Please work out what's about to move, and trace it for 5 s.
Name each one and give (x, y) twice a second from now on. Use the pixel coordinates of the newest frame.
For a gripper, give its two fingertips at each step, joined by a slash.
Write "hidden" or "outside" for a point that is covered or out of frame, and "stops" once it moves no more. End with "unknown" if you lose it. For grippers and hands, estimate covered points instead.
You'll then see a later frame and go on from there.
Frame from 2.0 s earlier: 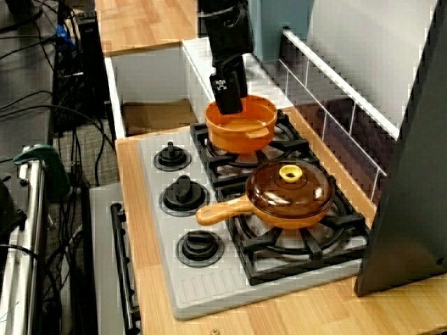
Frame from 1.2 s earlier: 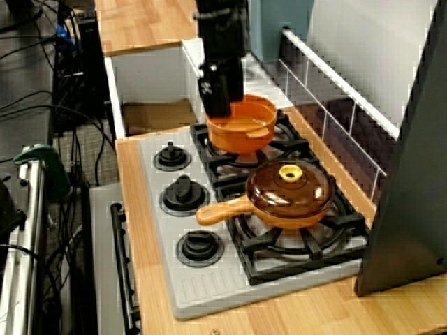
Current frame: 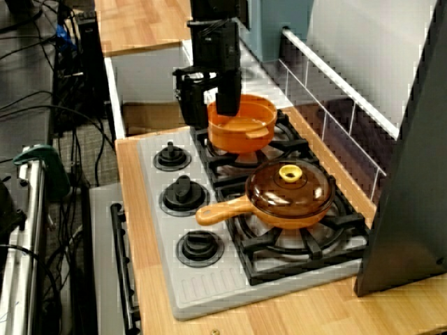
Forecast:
tinted glass lid with yellow knob: (289, 188) (289, 188) (289, 188) (289, 188) (289, 188) (289, 188) (289, 188) (289, 188) (289, 188) (284, 170) (276, 139)
black robot gripper: (198, 126)/(228, 114) (221, 124)/(243, 107) (242, 121)/(261, 98) (262, 154)/(279, 129) (274, 172)/(290, 145) (280, 186)/(293, 158) (286, 191)/(298, 162) (289, 194)/(300, 165) (292, 191)/(300, 169) (290, 167)/(295, 153) (282, 134)/(287, 121)

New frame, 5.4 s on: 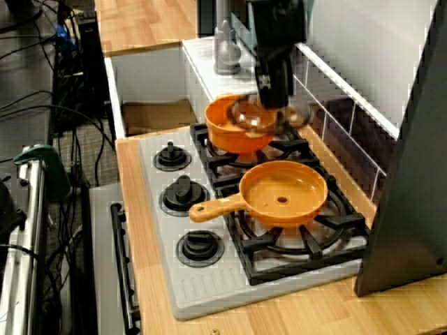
tinted glass lid with yellow knob: (270, 114) (249, 95) (236, 88) (236, 98) (237, 104) (236, 109) stops
black robot gripper: (275, 107)/(281, 96) (252, 90)/(257, 79) (239, 83)/(243, 73) (238, 92)/(243, 82) (239, 99)/(244, 88) (236, 106)/(243, 89) (238, 100)/(245, 81) (241, 103)/(248, 83) (245, 114)/(250, 93) (247, 127)/(251, 105) (242, 150)/(243, 125)

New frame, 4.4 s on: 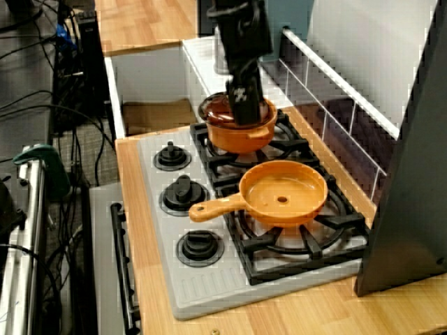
orange frying pan: (271, 195) (271, 195) (271, 195) (271, 195) (271, 195) (271, 195) (271, 195) (272, 195) (270, 181) (269, 163) (266, 138)
black robot gripper: (248, 123)/(253, 101) (243, 145)/(245, 121) (233, 161)/(234, 136) (226, 182)/(228, 156) (215, 219)/(219, 191) (216, 219)/(220, 194) (218, 218)/(221, 197) (219, 218)/(221, 200) (218, 200)/(220, 184) (217, 178)/(219, 164) (213, 152)/(216, 139)

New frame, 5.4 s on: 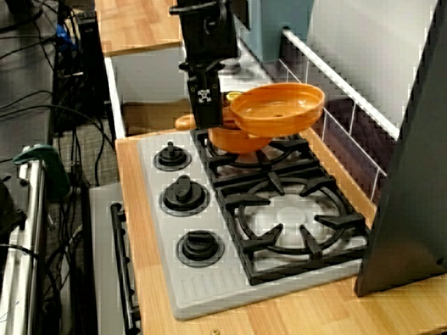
orange frying pan: (264, 111) (261, 85) (255, 62) (248, 39) (253, 33) (265, 41) (282, 89) (284, 121) (284, 149) (285, 167) (284, 177)
black robot gripper: (209, 126)/(212, 114) (204, 102)/(208, 90) (195, 81)/(200, 70) (185, 61)/(192, 49) (191, 56)/(197, 45) (204, 65)/(210, 53) (223, 107)/(228, 96) (227, 135)/(232, 123) (228, 161)/(233, 147) (229, 178)/(234, 164) (227, 187)/(233, 172)

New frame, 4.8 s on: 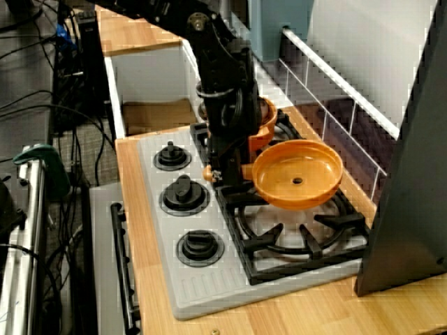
orange frying pan: (286, 174) (282, 180) (280, 184) (278, 188) stops
black robot gripper: (229, 185)/(234, 170) (225, 185)/(232, 169) (222, 166)/(230, 149) (219, 147)/(229, 128) (217, 126)/(228, 106) (221, 94)/(230, 76) (227, 68)/(232, 51) (233, 73)/(238, 55) (244, 86)/(246, 67) (239, 93)/(242, 74) (237, 103)/(241, 84)

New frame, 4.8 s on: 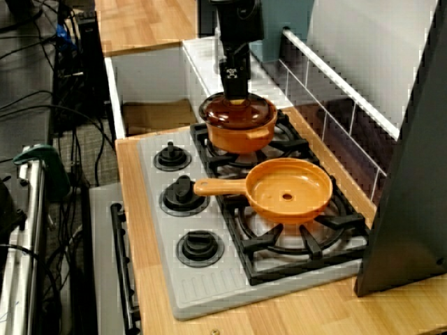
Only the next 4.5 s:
tinted glass lid with yellow knob: (235, 110) (235, 110) (236, 110) (236, 110) (233, 111) (235, 108) (237, 108) (254, 125) (270, 145) (283, 162)
black robot gripper: (236, 98)/(240, 80) (239, 109)/(242, 90) (238, 111)/(242, 94) (237, 112)/(241, 97) (236, 109)/(239, 96) (237, 104)/(240, 92) (240, 103)/(244, 91) (255, 121)/(260, 108) (271, 142)/(276, 128) (284, 158)/(288, 144)

